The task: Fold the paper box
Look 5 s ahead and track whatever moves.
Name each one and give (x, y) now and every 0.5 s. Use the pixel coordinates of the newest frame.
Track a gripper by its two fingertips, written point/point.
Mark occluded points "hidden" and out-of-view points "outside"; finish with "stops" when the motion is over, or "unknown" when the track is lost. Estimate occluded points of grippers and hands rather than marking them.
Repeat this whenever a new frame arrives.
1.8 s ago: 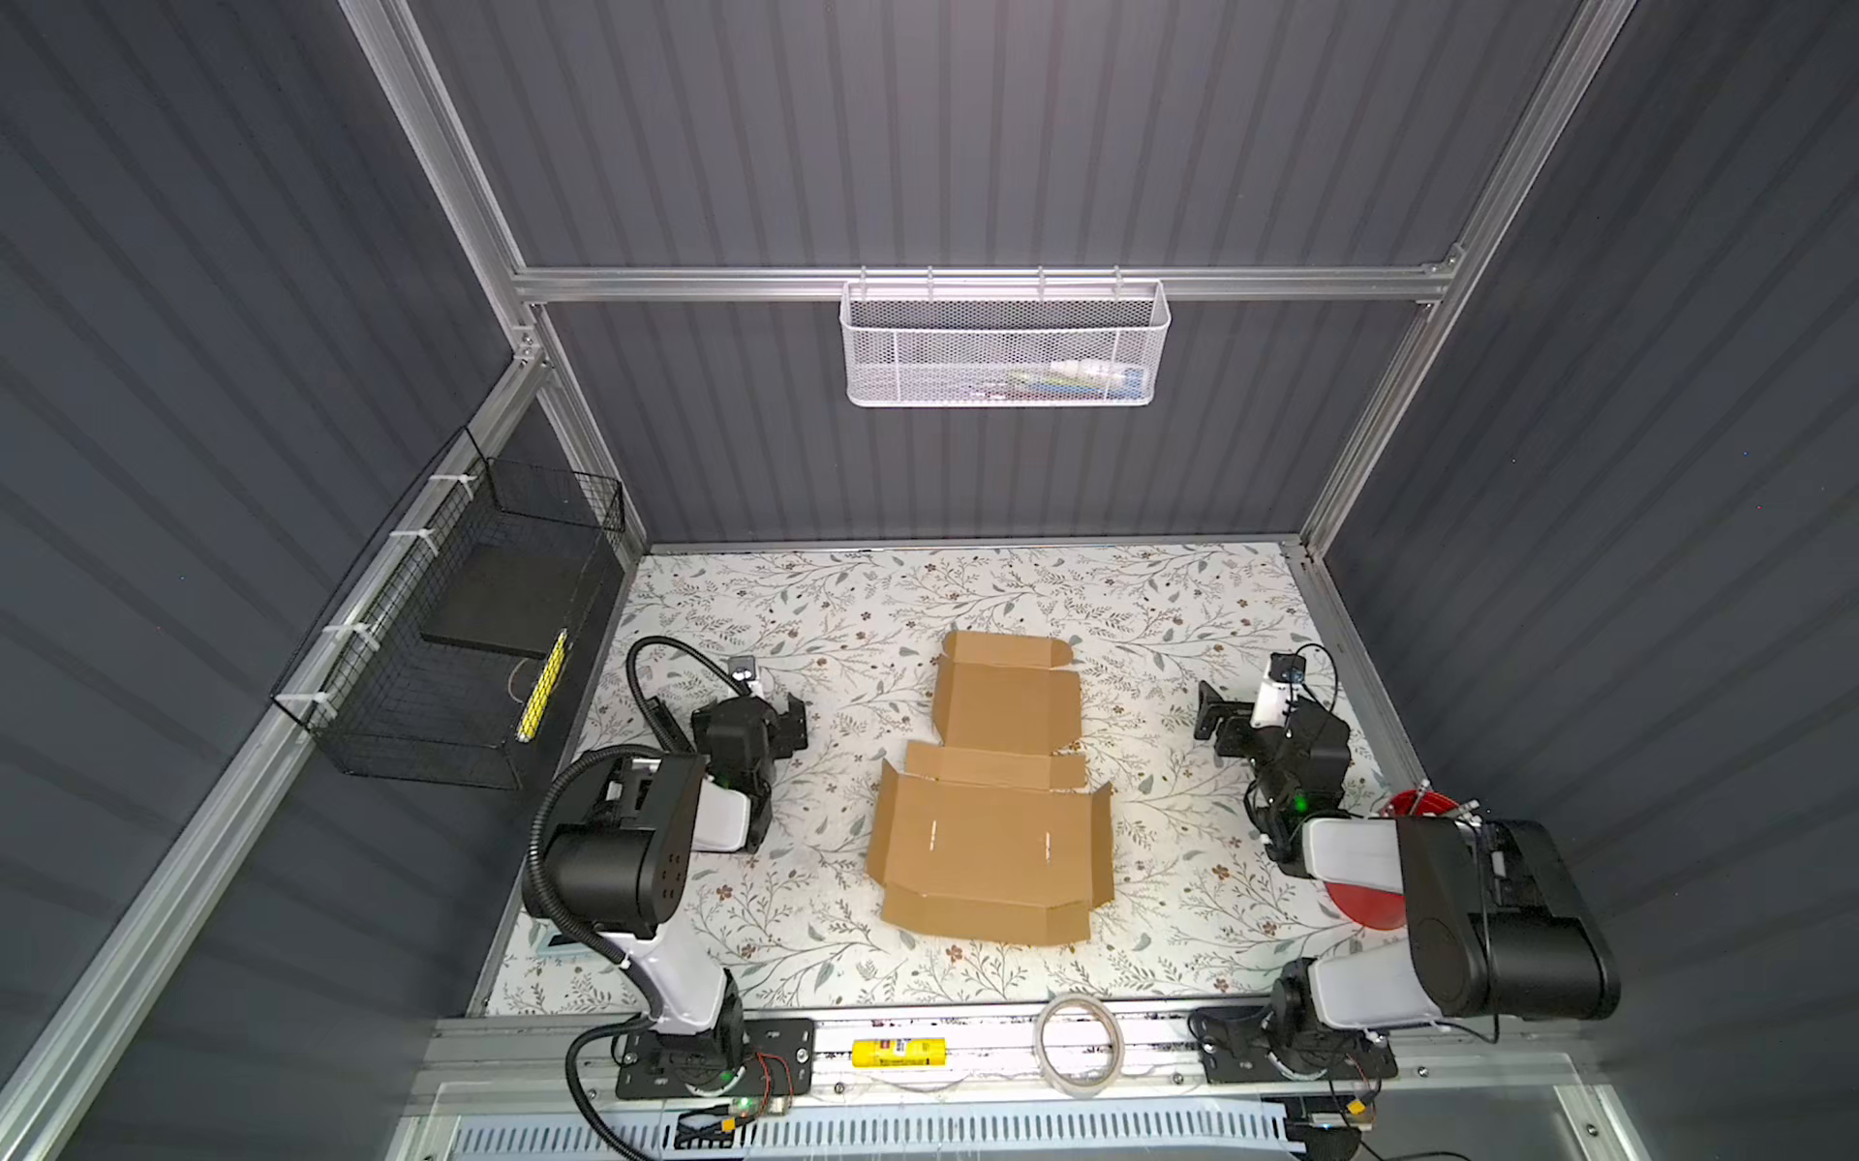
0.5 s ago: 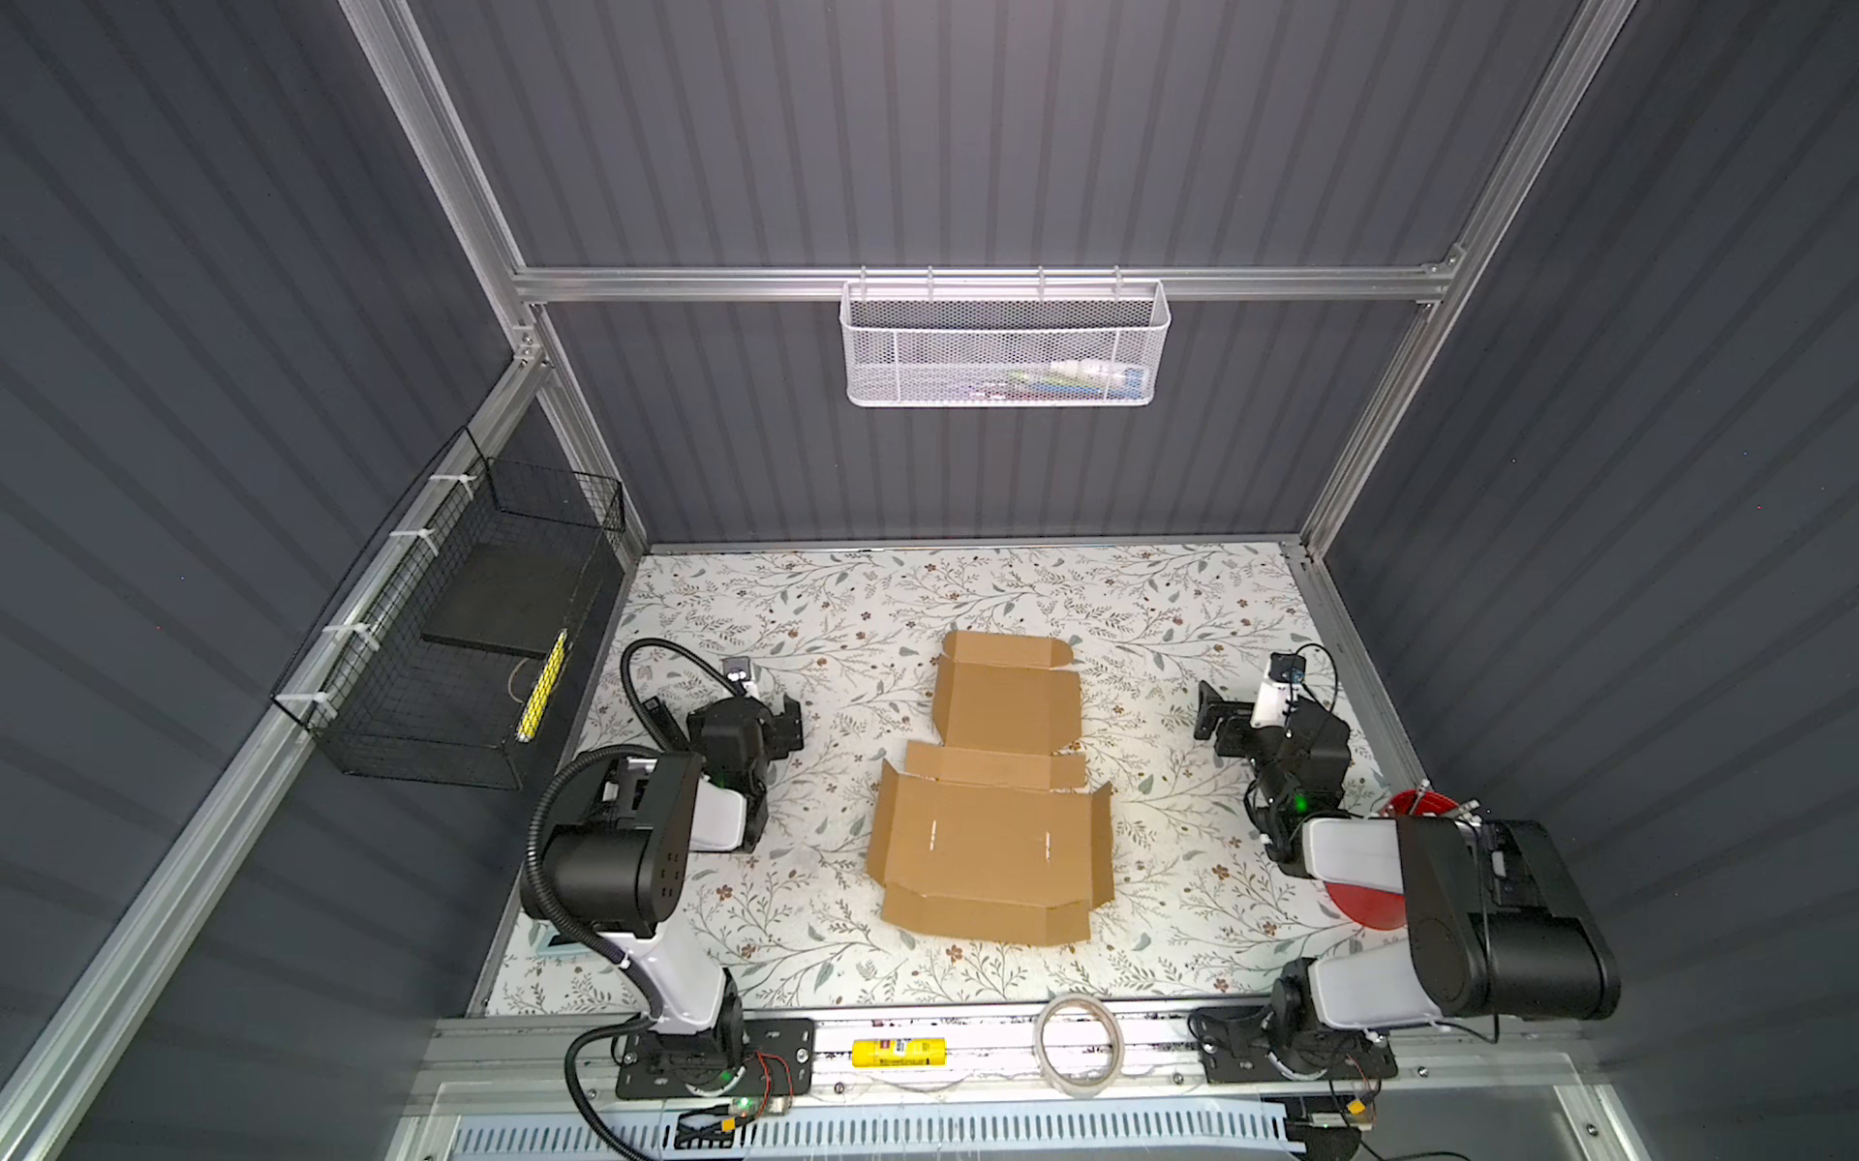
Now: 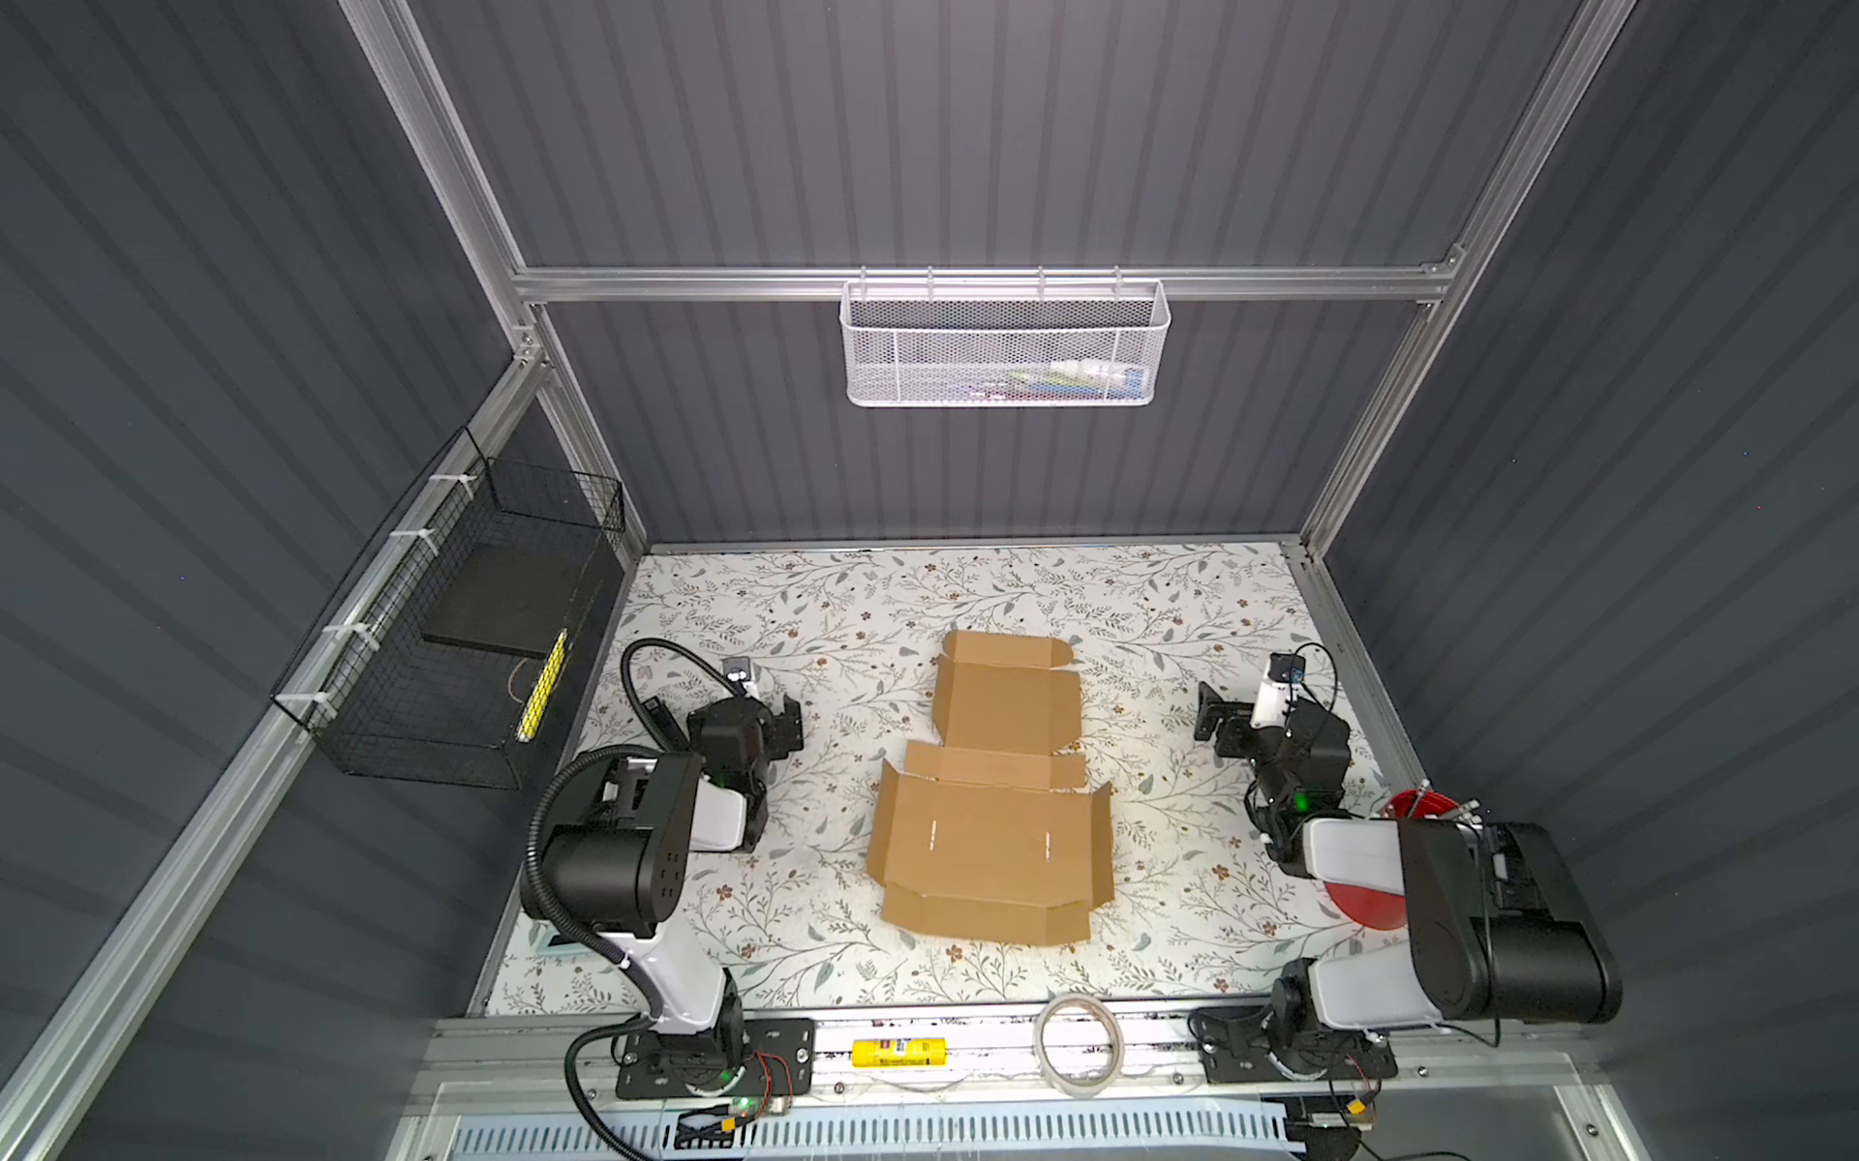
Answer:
robot's left gripper: (716, 706)/(784, 700) (702, 657)/(771, 641) (762, 657)/(826, 635) (794, 713)/(860, 693) (857, 741)/(877, 736) (896, 758)/(897, 758) (942, 713)/(943, 713) (979, 686)/(980, 686) (949, 691)/(950, 691) (931, 705)/(932, 705) (913, 718)/(914, 718)
robot's right gripper: (1202, 687)/(1271, 690) (1246, 639)/(1317, 665) (1208, 657)/(1275, 686) (1133, 672)/(1182, 682) (1078, 680)/(1094, 681) (1043, 701)/(1050, 702) (1037, 739)/(1041, 740) (1039, 802)/(1045, 802) (1025, 826)/(1030, 827) (1034, 814)/(1040, 815) (1038, 774)/(1045, 774)

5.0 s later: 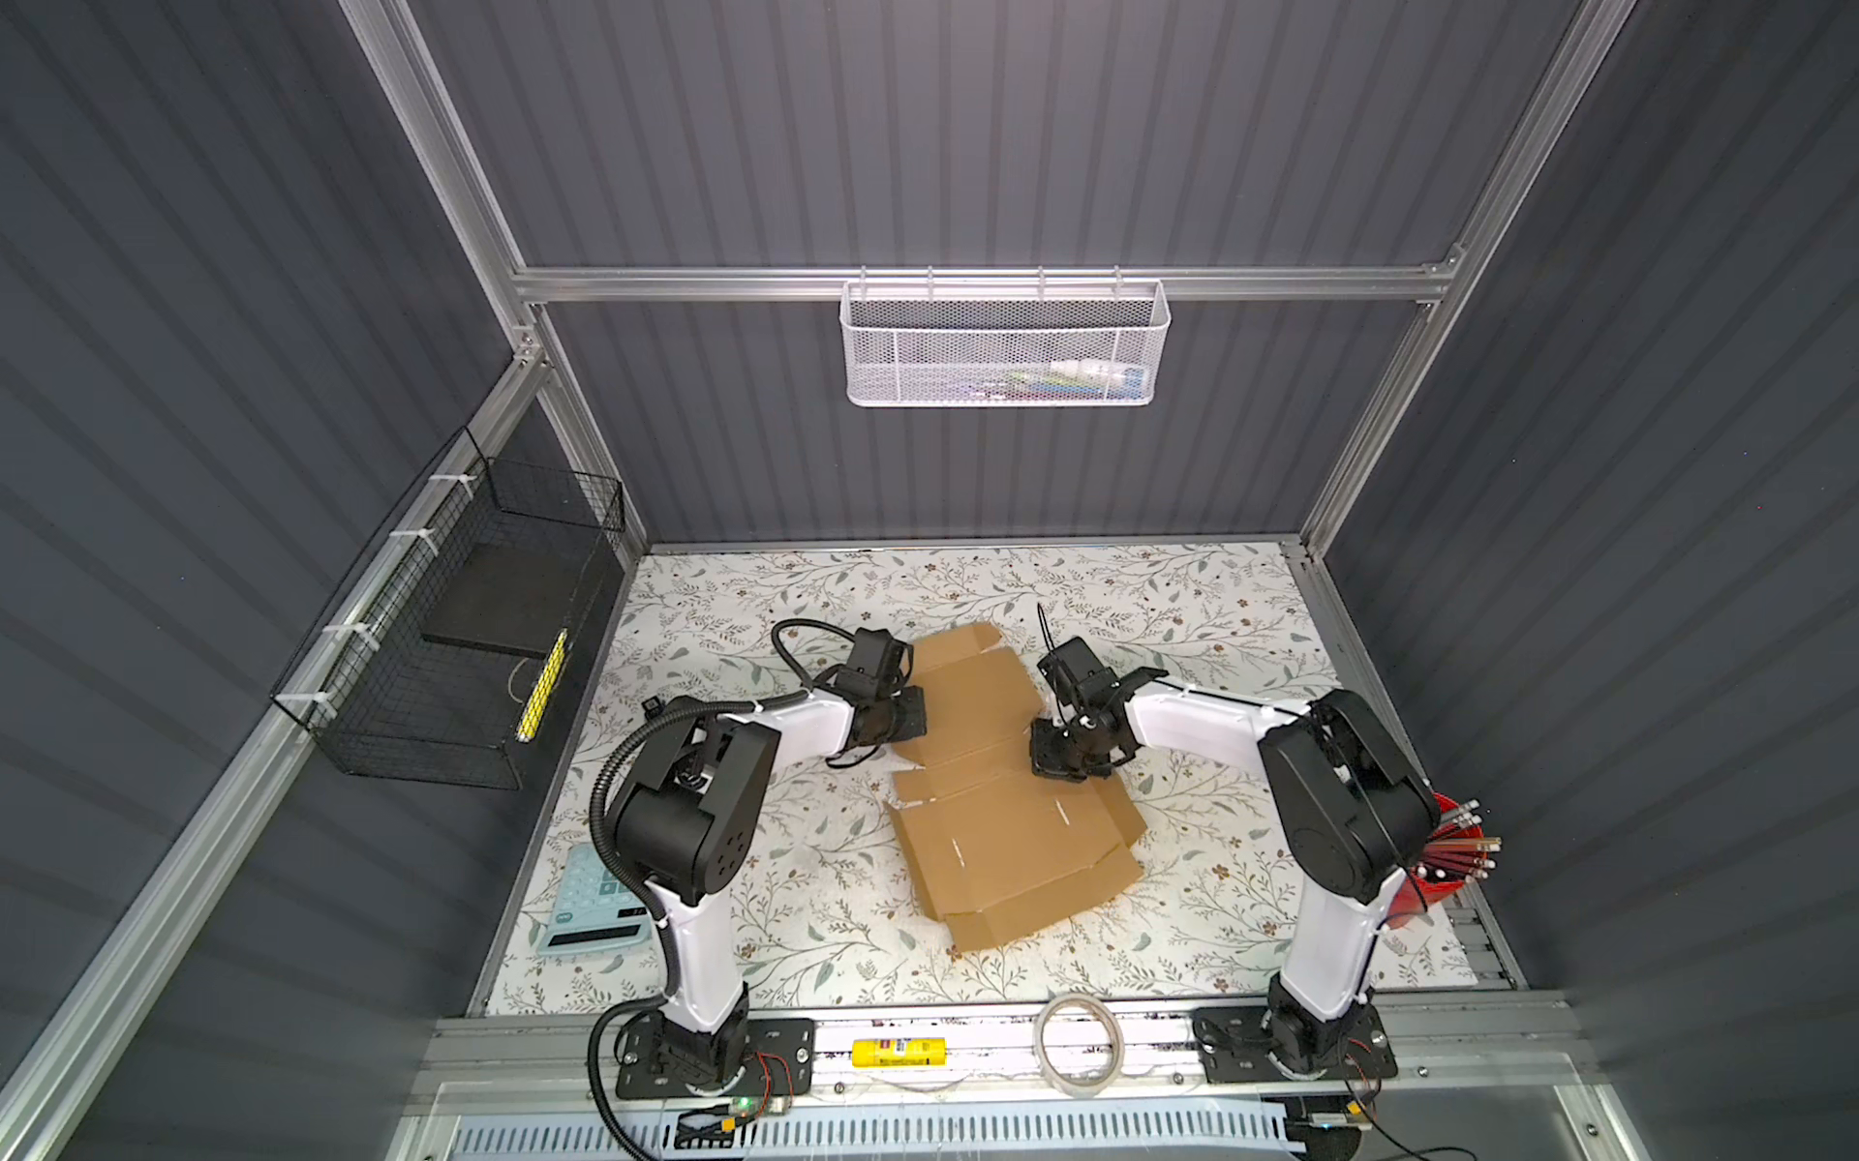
brown cardboard box: (1008, 792) (1010, 790) (1011, 789) (1012, 789) (1014, 781) (1014, 762) (1014, 752) (1013, 751) (998, 733) (986, 721) (979, 723)
robot's left gripper: (912, 719)/(913, 719) (907, 723)/(908, 722) (918, 678)/(918, 678) (910, 702)/(911, 702) (896, 719)/(897, 718) (891, 744)/(892, 744) (895, 682)/(896, 682) (894, 714)/(895, 714) (881, 742)/(882, 742) (897, 784)/(898, 784) (900, 732)/(900, 732)
robot's right gripper: (1037, 771)/(1044, 772) (1041, 749)/(1049, 750) (1035, 803)/(1043, 803) (1035, 819)/(1043, 819) (1047, 774)/(1054, 775) (1053, 720)/(1063, 721) (1069, 763)/(1081, 764) (1056, 802)/(1066, 803) (1059, 768)/(1069, 770) (1050, 718)/(1061, 719) (1055, 721)/(1068, 723)

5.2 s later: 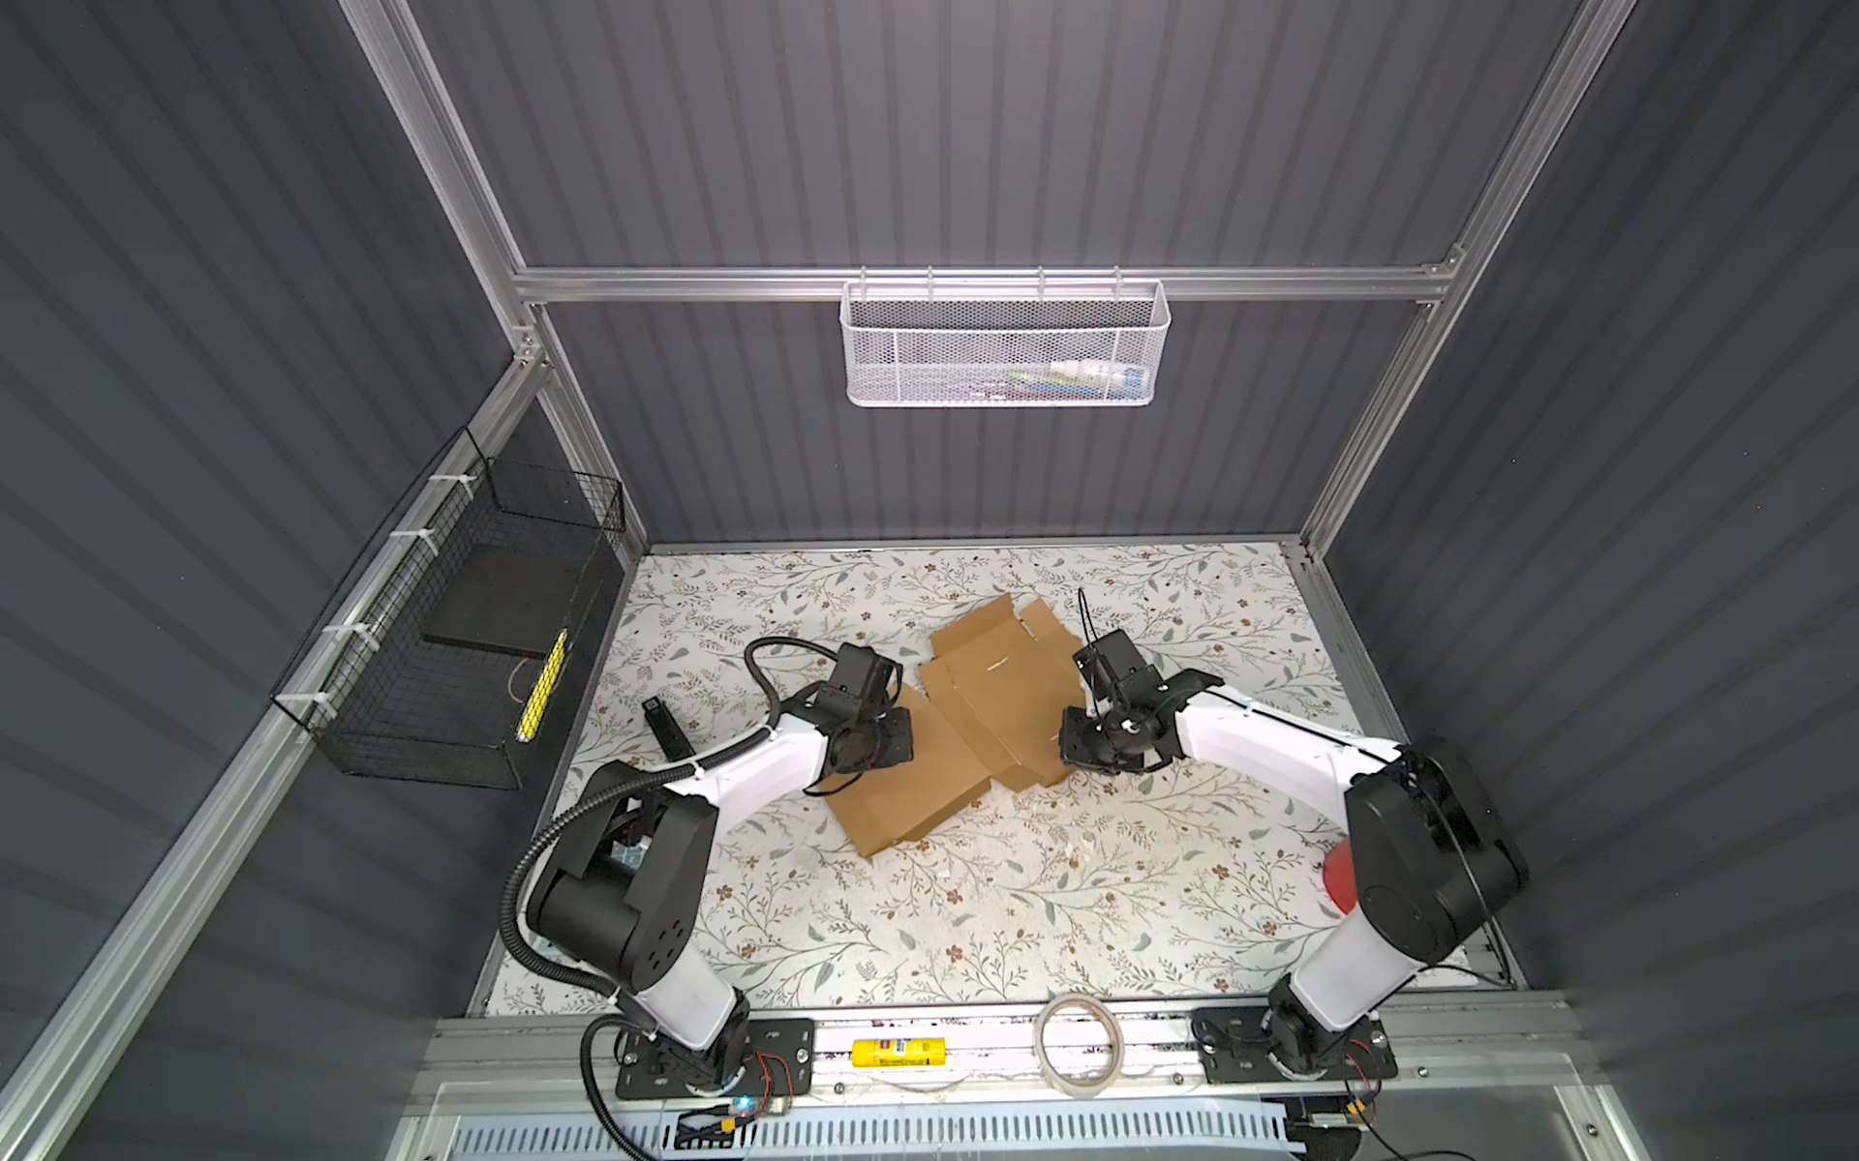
robot's left gripper: (897, 743)/(897, 743) (886, 768)/(887, 768) (889, 770)/(890, 770) (910, 802)/(911, 801) (911, 727)/(911, 727) (891, 772)/(892, 772) (887, 794)/(888, 793) (916, 805)/(916, 805) (903, 760)/(923, 757) (861, 663)/(891, 658) (851, 638)/(873, 635)
robot's right gripper: (1063, 755)/(1075, 757) (1061, 769)/(1072, 772) (1059, 758)/(1069, 761) (1047, 710)/(1056, 712) (1050, 690)/(1063, 692) (980, 761)/(993, 763) (991, 802)/(1004, 804) (1006, 783)/(1019, 786) (1025, 762)/(1039, 764) (1026, 735)/(1046, 738) (1019, 737)/(1040, 739)

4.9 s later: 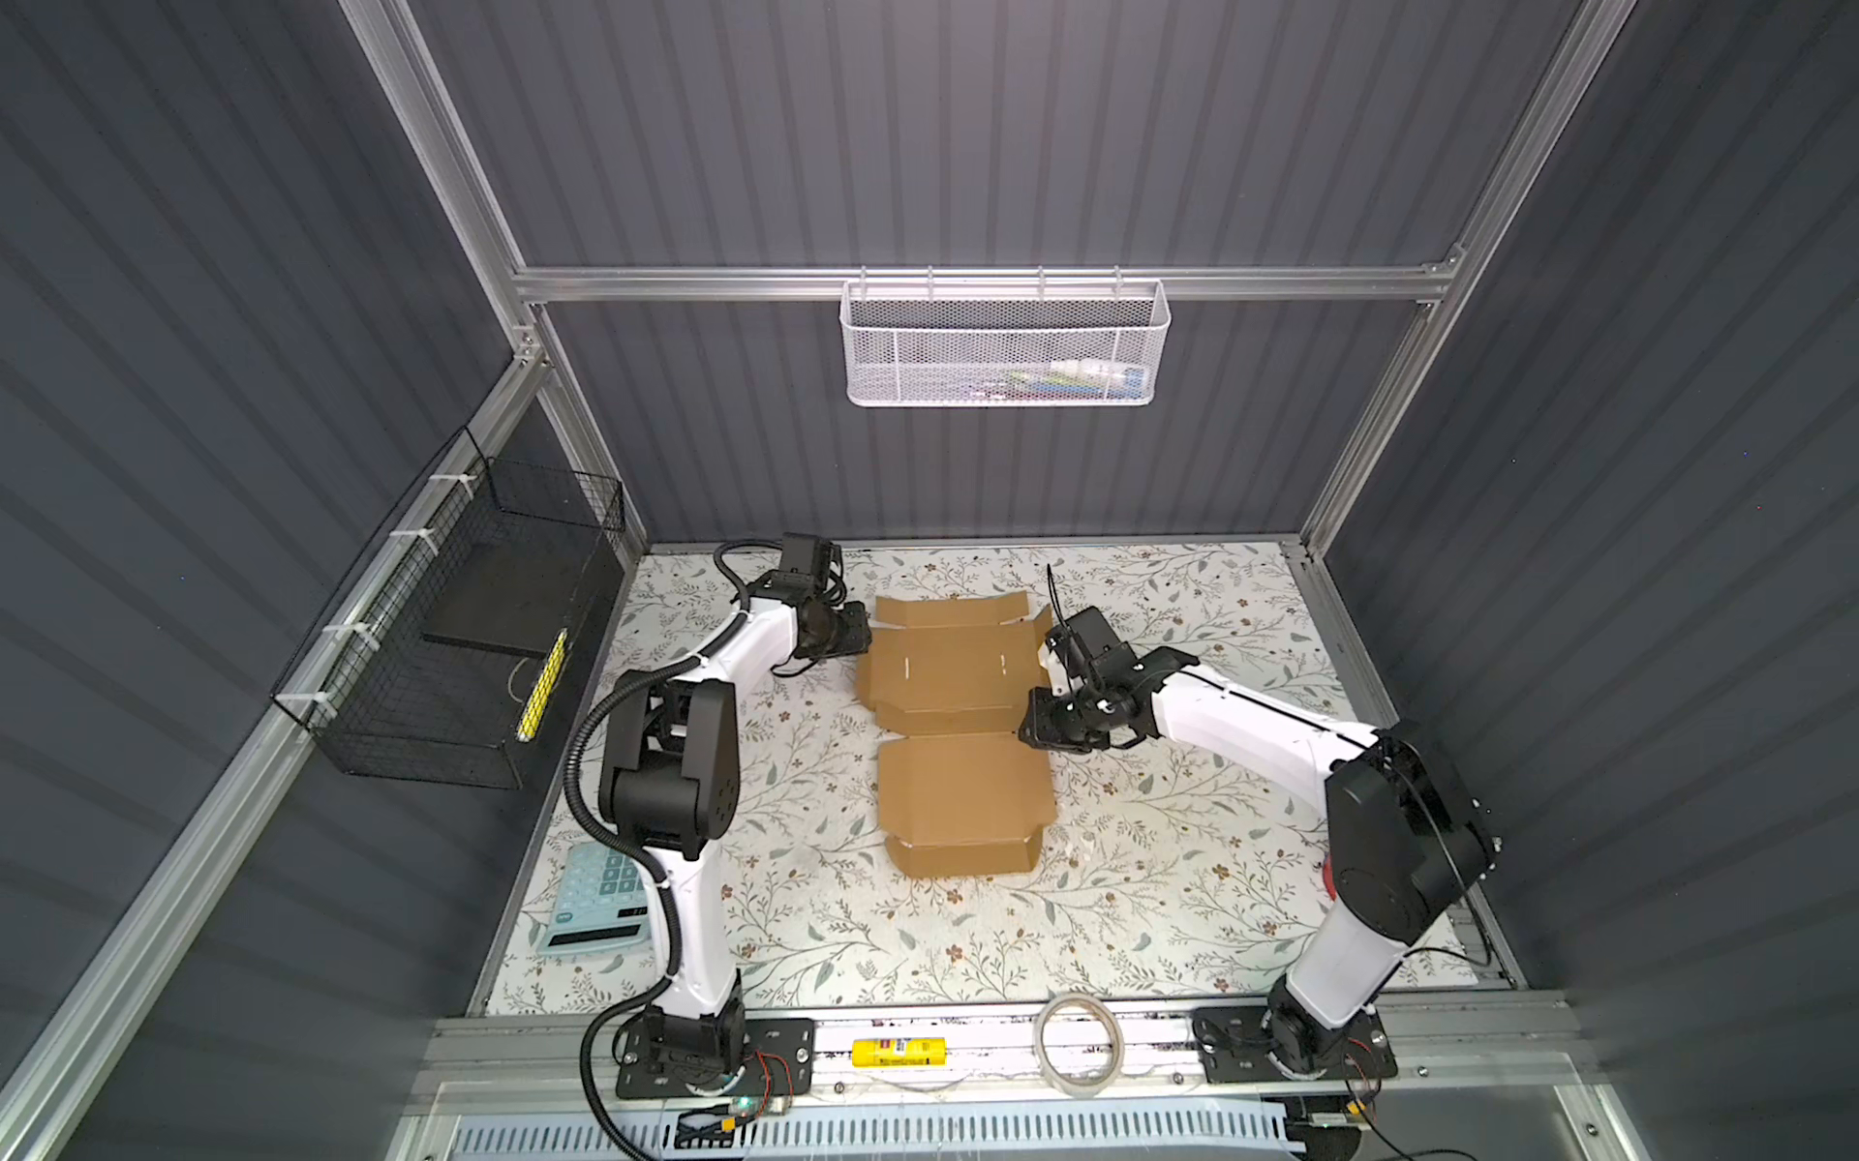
robot's right gripper: (1020, 735)/(1040, 738) (1014, 733)/(1034, 736) (1012, 727)/(1033, 731) (1006, 710)/(1029, 718) (993, 665)/(1013, 684) (973, 627)/(988, 656) (961, 601)/(976, 636) (976, 582)/(989, 623) stops

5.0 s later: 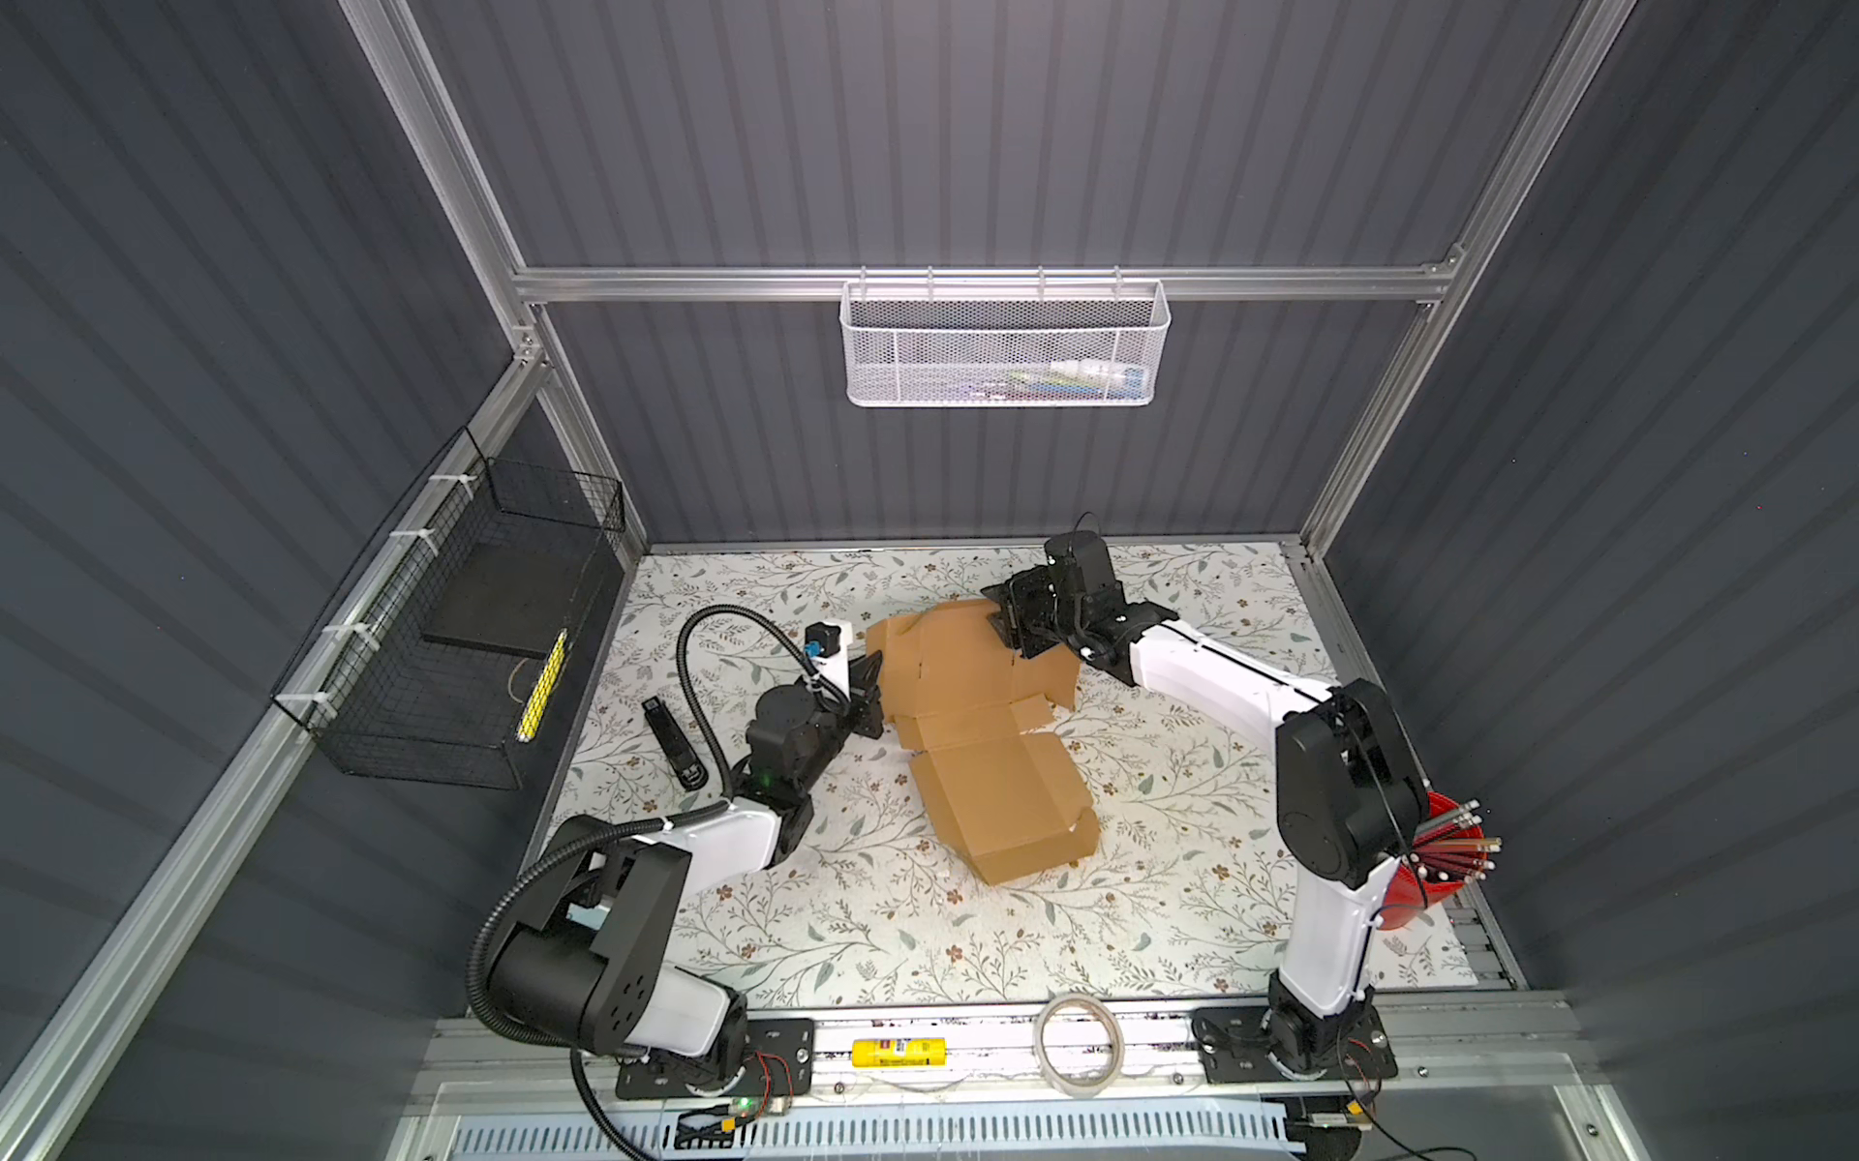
robot's left gripper: (878, 654)/(879, 654) (882, 655)/(883, 655) (882, 653)/(883, 653) (875, 652)/(886, 654) (849, 653)/(878, 658) (828, 650)/(857, 649) (822, 675)/(851, 673) (849, 694)/(872, 694) (871, 691)/(888, 692) stops
robot's right gripper: (982, 590)/(988, 615) (981, 591)/(985, 608) (980, 590)/(982, 600) (980, 594)/(981, 600) (982, 608)/(982, 612) (983, 609)/(983, 612) (978, 629)/(979, 632) (976, 629)/(977, 632) stops

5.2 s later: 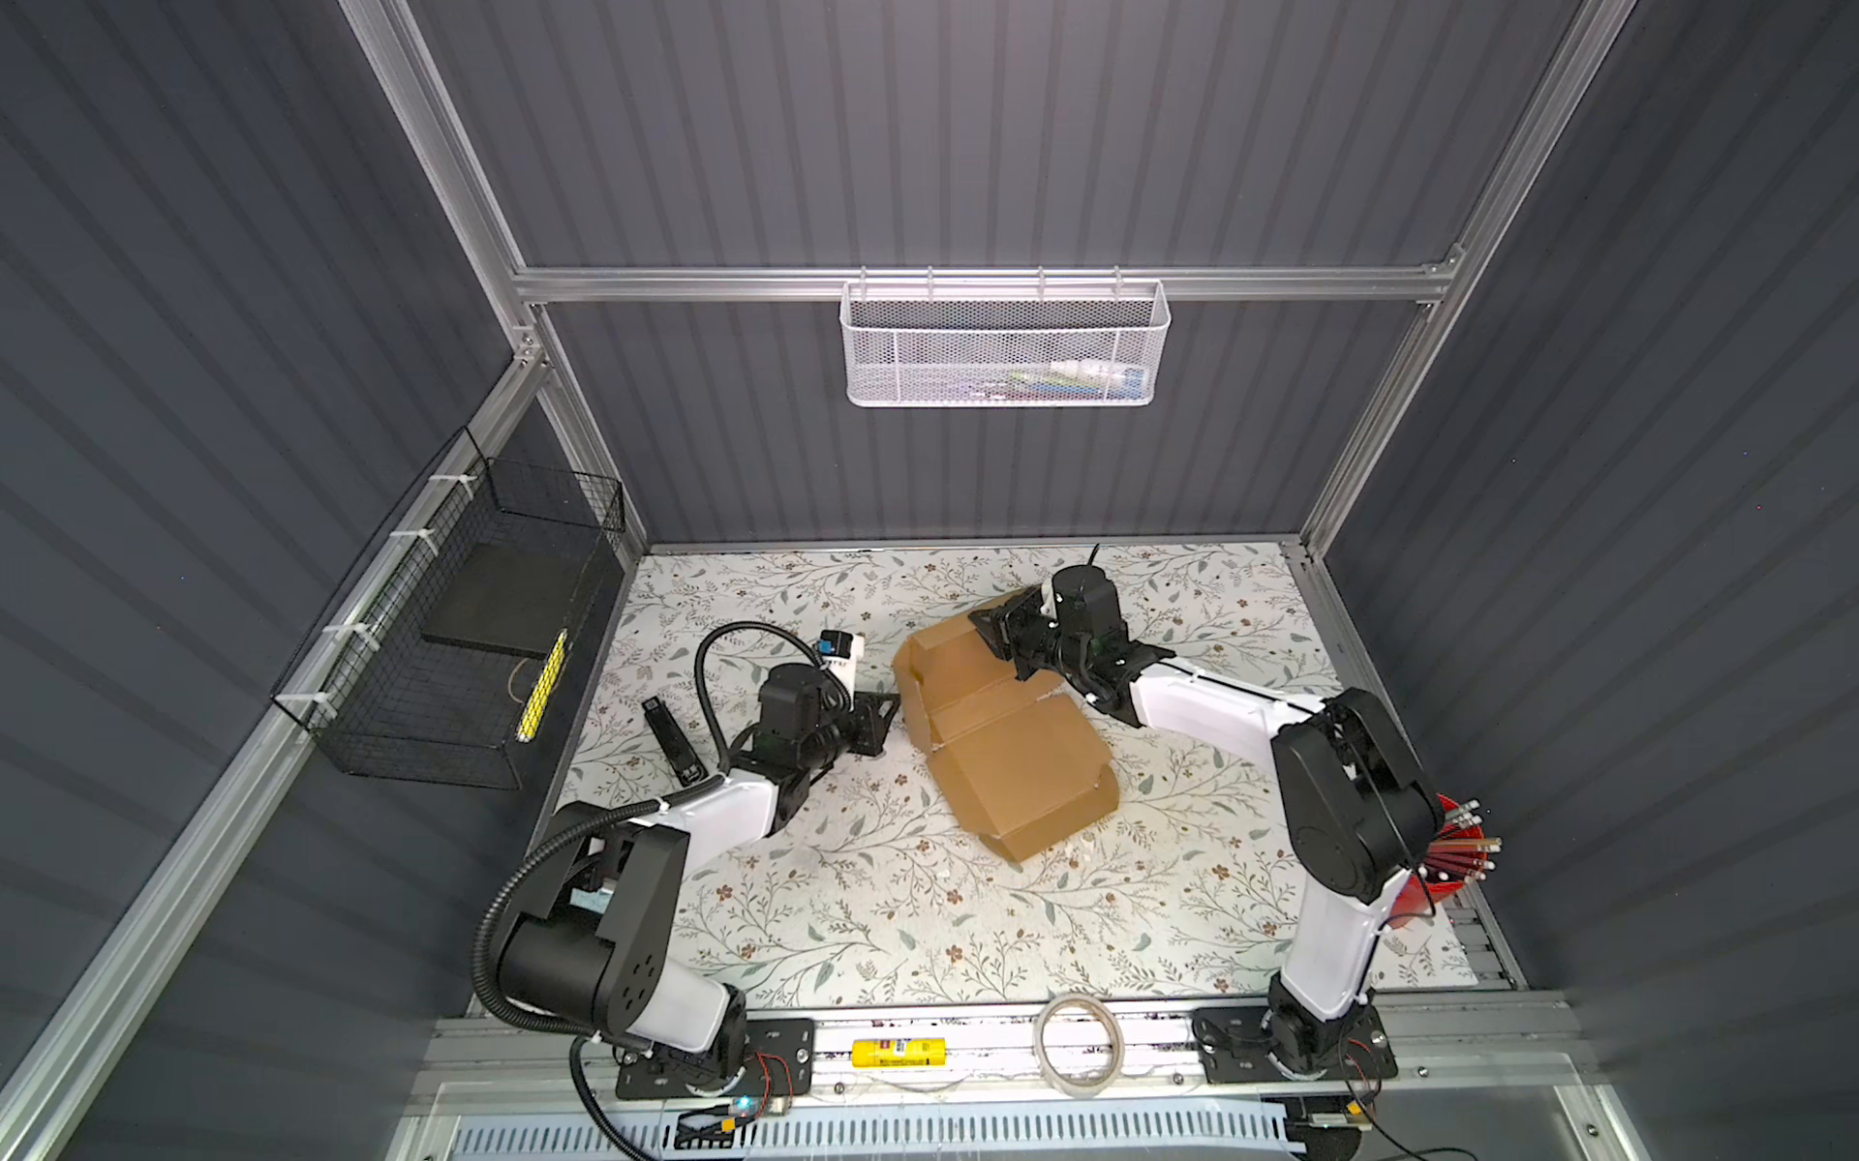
robot's left gripper: (885, 698)/(900, 699) (895, 705)/(910, 707) (896, 708)/(913, 710) (910, 698)/(928, 701) (916, 696)/(936, 699) (920, 694)/(940, 697) (925, 692)/(948, 695) (923, 688)/(947, 690) (922, 682)/(947, 683) (922, 678)/(941, 679) (920, 676)/(931, 676)

